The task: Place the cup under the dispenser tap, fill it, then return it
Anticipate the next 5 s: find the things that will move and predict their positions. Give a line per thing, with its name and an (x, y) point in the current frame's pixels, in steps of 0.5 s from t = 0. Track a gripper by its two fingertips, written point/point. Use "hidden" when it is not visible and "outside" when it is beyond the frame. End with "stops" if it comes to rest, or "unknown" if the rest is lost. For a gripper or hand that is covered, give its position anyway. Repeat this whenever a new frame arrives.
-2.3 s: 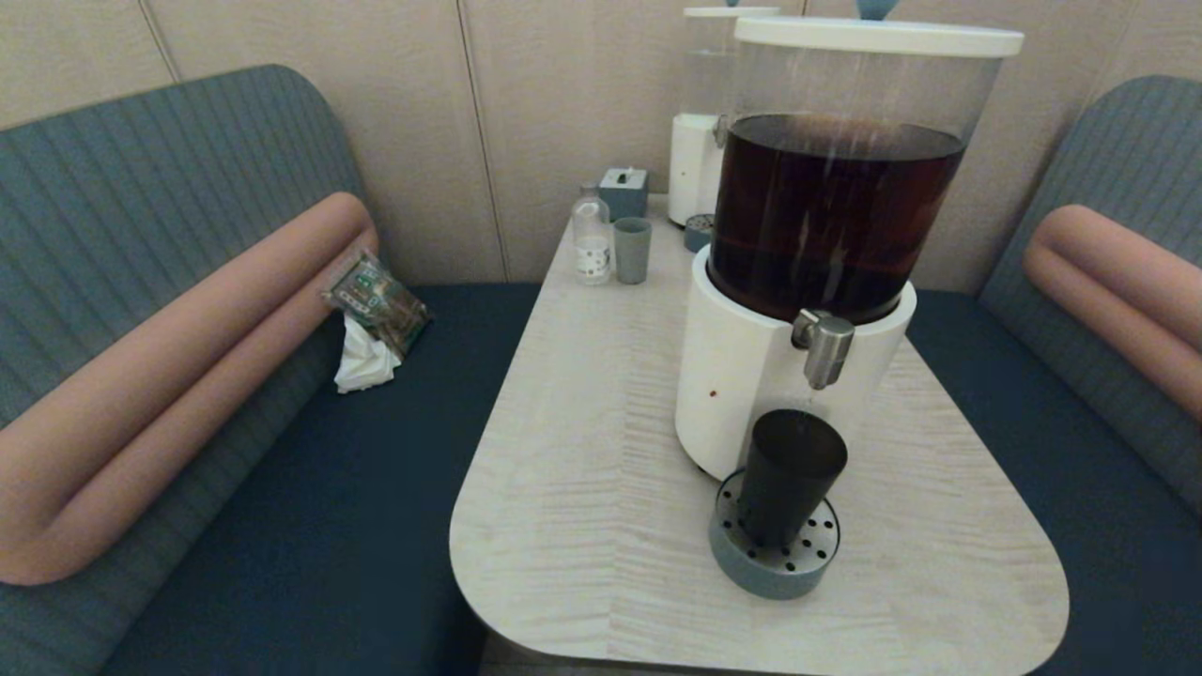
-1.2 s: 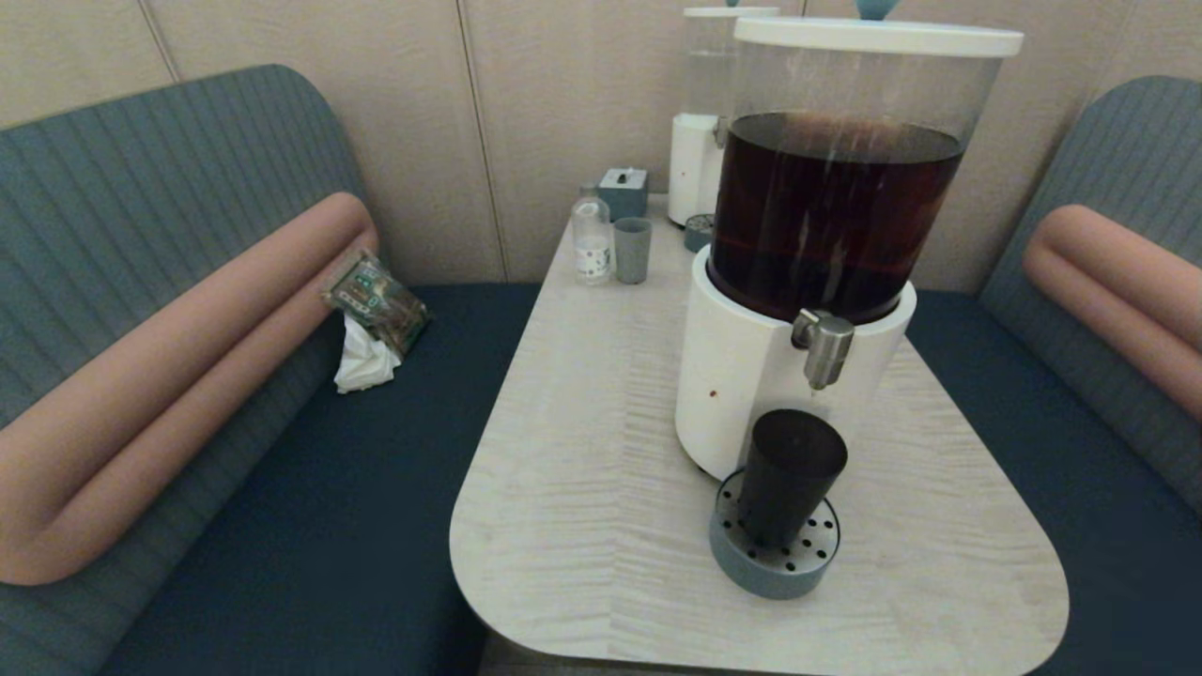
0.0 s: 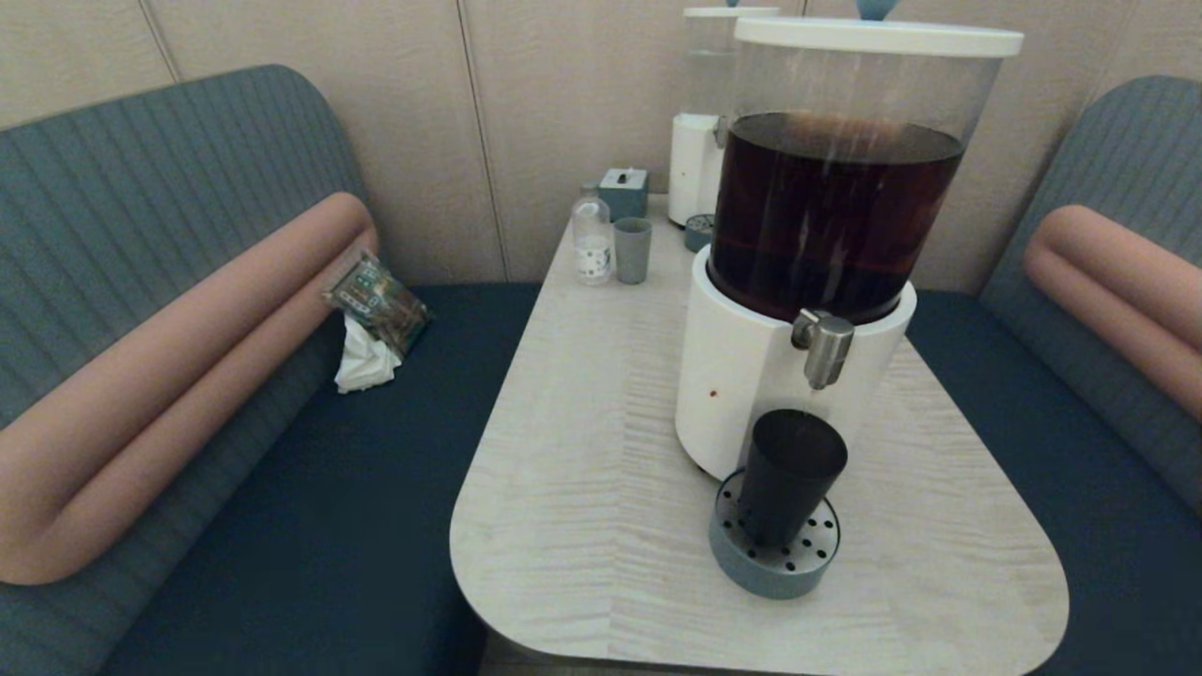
black gripper: outside outside (313, 487)/(316, 499) (329, 452)/(333, 463) (356, 427)/(360, 438) (385, 403)/(389, 415) (454, 379)/(458, 388) (552, 347)/(555, 357) (645, 322)/(647, 333) (703, 319)/(706, 330) (741, 311)/(744, 322)

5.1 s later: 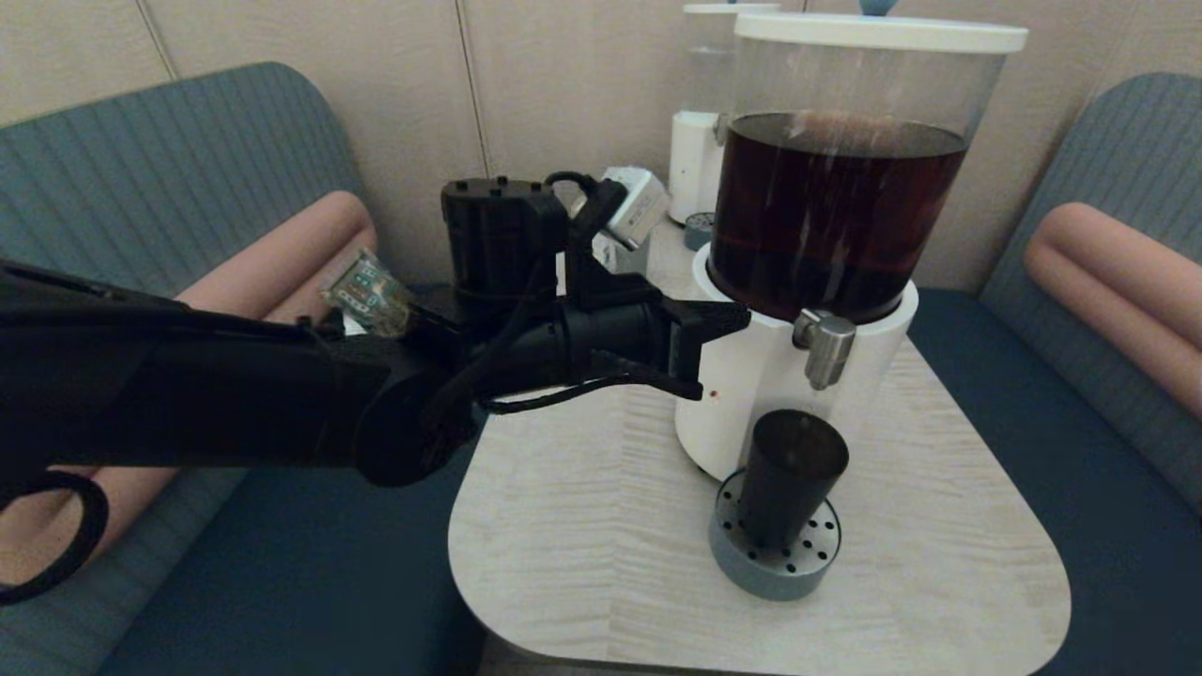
black gripper: (746, 308)/(749, 319) (761, 305)/(765, 315) (776, 302)/(779, 312) (792, 301)/(795, 311) (809, 300)/(813, 310) (828, 296)/(831, 307) (820, 292)/(824, 303) (794, 289)/(798, 301) (775, 295)/(779, 306) (780, 300)/(783, 310) (791, 303)/(795, 313)

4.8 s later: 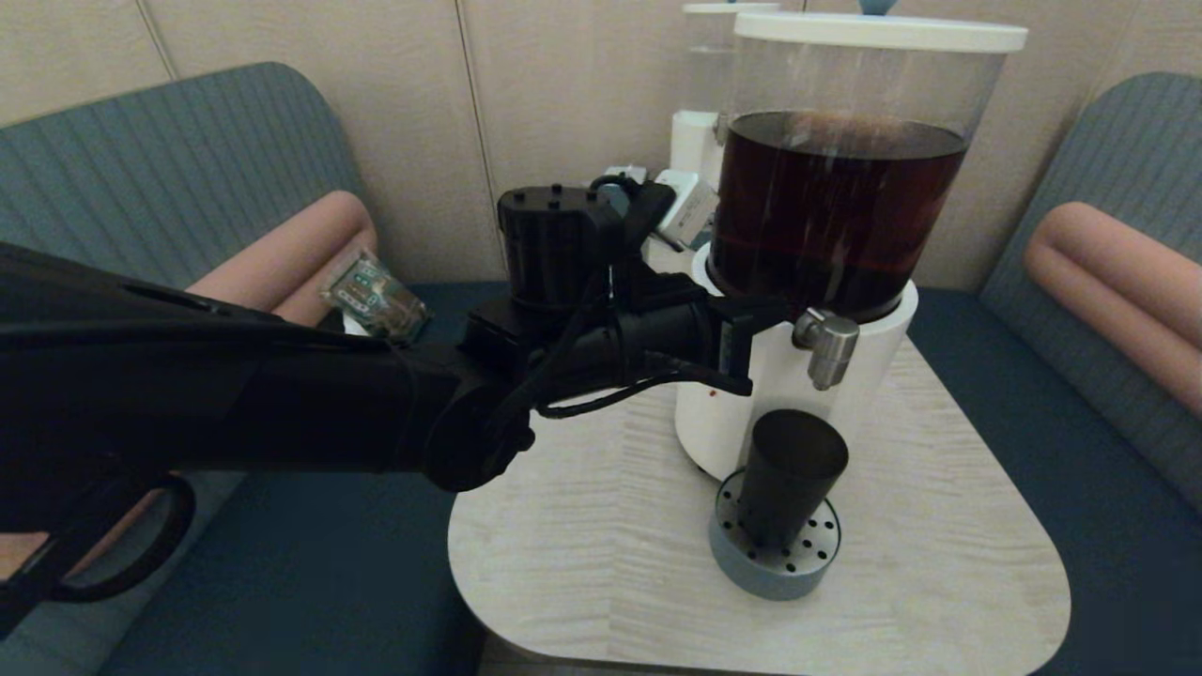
black gripper: (787, 304)/(791, 314) (798, 302)/(802, 312) (809, 300)/(813, 310) (815, 307)/(819, 316) (820, 313)/(824, 322) (779, 316)/(782, 327) (732, 346)/(744, 362) (685, 389)/(711, 412) (639, 432)/(678, 462) (684, 457)/(757, 518) (704, 441)/(781, 512)

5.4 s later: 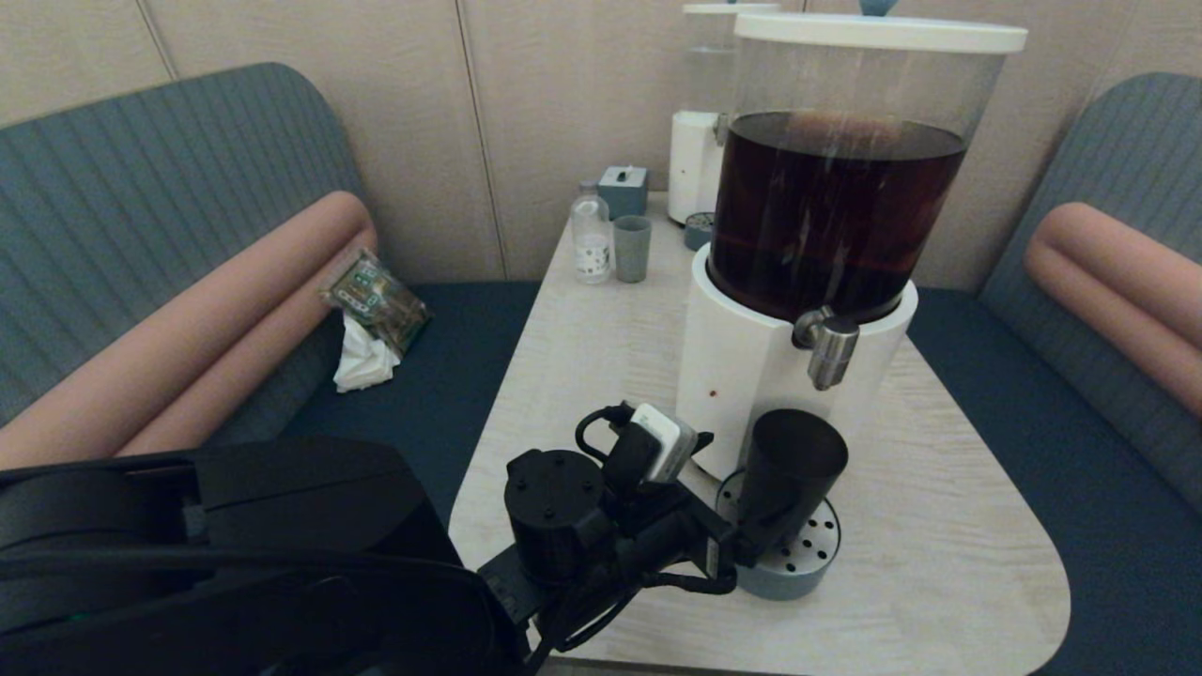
black gripper: (714, 436)/(793, 505) (719, 436)/(800, 502) (714, 443)/(794, 511) (710, 440)/(792, 507) (712, 439)/(794, 507) (721, 443)/(803, 512) (731, 447)/(811, 516) (746, 460)/(801, 494) stops

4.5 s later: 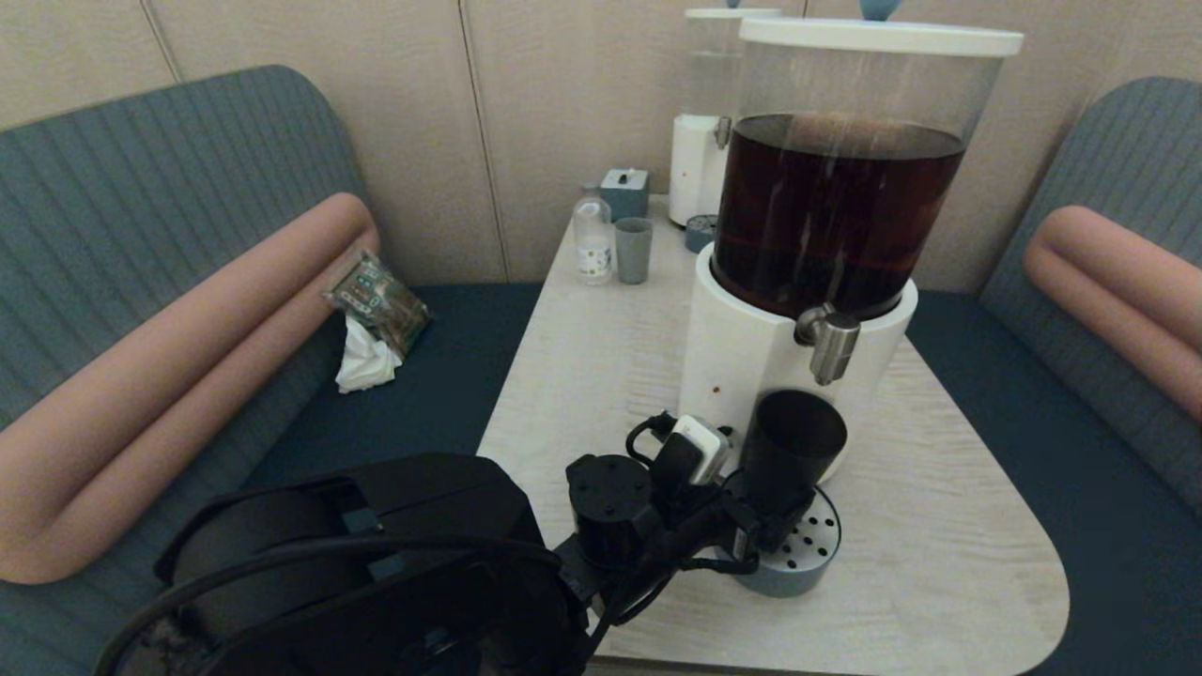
black cup: (789, 458) (784, 456) (779, 453) (774, 451) (763, 454) (743, 442) (684, 407) (622, 370) (584, 351) (567, 347) (563, 355)
black gripper: (749, 468)/(809, 499) (745, 466)/(804, 497) (740, 465)/(798, 494) (736, 464)/(793, 492) (725, 468)/(781, 496) (704, 459)/(762, 490) (649, 423)/(705, 453) (592, 386)/(646, 413) (557, 366)/(608, 391) (542, 362)/(590, 384) (540, 368)/(586, 389)

